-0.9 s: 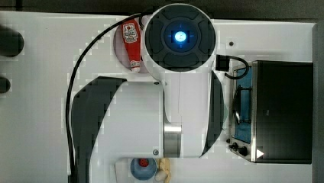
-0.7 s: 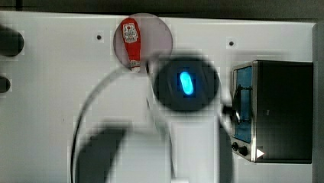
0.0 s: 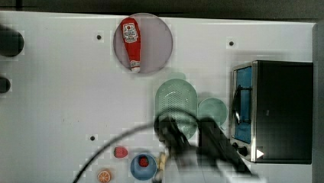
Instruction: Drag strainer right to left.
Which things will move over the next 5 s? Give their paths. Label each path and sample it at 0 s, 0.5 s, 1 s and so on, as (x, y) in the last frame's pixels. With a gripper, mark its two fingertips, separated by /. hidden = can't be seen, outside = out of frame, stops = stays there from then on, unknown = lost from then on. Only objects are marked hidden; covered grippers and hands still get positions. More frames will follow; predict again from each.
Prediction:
green oval strainer: (176, 110) (176, 110) (176, 110) (176, 110) (172, 114) (166, 115) (148, 113) (125, 110) (102, 109) (86, 111) (80, 109)
robot gripper: (163, 119)/(204, 120) (175, 90)/(175, 115) (171, 93)/(171, 112) (170, 99)/(170, 109) (165, 102)/(165, 108) (157, 103)/(157, 109) (137, 102)/(137, 108) (114, 100)/(114, 106) (94, 99)/(94, 105) (81, 98)/(81, 104) (71, 97)/(71, 103)

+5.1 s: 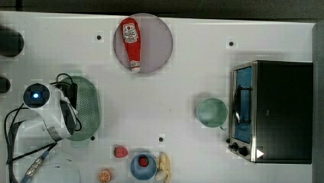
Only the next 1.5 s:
green oval strainer: (79, 108) (69, 105) (71, 108) (71, 108)
robot gripper: (69, 97)/(69, 103) (61, 97)/(61, 103) (63, 91)/(64, 103) (93, 69)/(94, 90)

